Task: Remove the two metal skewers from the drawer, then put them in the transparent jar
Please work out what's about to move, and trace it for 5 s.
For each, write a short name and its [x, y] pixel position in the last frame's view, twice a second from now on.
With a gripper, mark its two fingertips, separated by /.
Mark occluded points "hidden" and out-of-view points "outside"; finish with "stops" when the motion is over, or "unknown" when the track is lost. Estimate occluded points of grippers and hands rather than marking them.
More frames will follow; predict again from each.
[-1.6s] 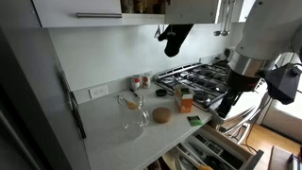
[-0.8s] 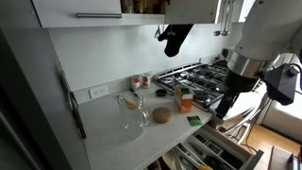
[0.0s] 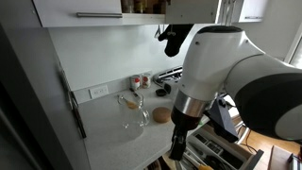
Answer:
gripper: [176, 133]/[173, 156] [173, 146]/outside outside outside outside outside outside outside outside outside outside

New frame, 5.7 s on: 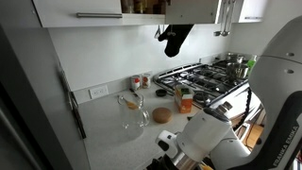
metal skewer with black handle: hidden hidden [146, 165] [143, 151] [140, 132] [135, 110] [133, 88] [137, 63] [134, 64] [129, 67] [121, 75]
metal skewer with black handle: hidden hidden [147, 164] [145, 150] [141, 130] [136, 108] [134, 85] [138, 60] [134, 61] [130, 64] [122, 74]
gripper: outside outside [144, 168]/outside [137, 147]/[137, 148] [135, 140]/[135, 142] [130, 111]/[130, 112] [128, 85]/[128, 86] [133, 60]/[133, 60] [132, 56]/[131, 56] [126, 63]/[125, 64] [115, 78]/[114, 78]

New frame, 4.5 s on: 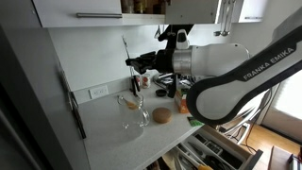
metal skewer with black handle: [130, 66] [122, 75] [114, 84] [117, 88] [122, 110] [133, 114] stops
metal skewer with black handle: [131, 64] [123, 73] [115, 82] [118, 86] [124, 110] [130, 112] stops
gripper: [126, 63]/[126, 63] [115, 77]/[115, 78] [111, 81]/[110, 81] [114, 84]/[114, 85] [119, 79]/[113, 85] [125, 67]/[113, 79] [129, 68]/[119, 82] [141, 76]/[136, 91] [151, 79]/[148, 94] [154, 77]/[151, 93] [158, 79]/[151, 92]

